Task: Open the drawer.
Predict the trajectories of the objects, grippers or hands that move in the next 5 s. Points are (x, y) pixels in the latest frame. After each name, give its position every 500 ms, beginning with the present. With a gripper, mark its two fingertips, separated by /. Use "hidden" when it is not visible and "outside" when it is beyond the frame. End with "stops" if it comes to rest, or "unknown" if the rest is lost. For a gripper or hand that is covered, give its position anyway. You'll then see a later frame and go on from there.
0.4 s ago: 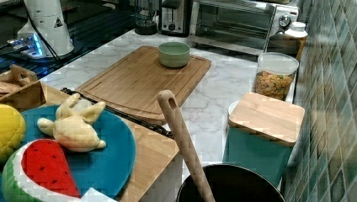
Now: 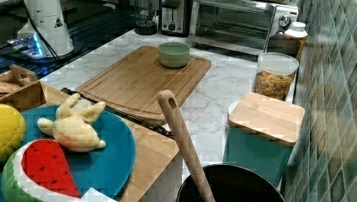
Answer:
black robot gripper: outside outside outside (153, 55)/(181, 46) (145, 68)/(173, 58) (135, 84)/(163, 73) (124, 100)/(152, 88) (121, 110)/(149, 96) (120, 119)/(149, 105) (119, 128)/(150, 114) (116, 130)/(147, 118)

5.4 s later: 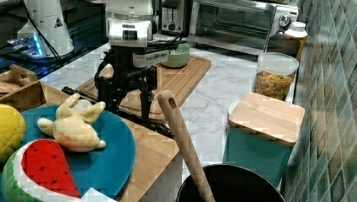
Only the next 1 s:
wooden drawer with black handle: (79, 148) (100, 131) (125, 110)
black robot gripper: (114, 132)/(145, 121) (133, 116)/(165, 106) (154, 97)/(185, 88)

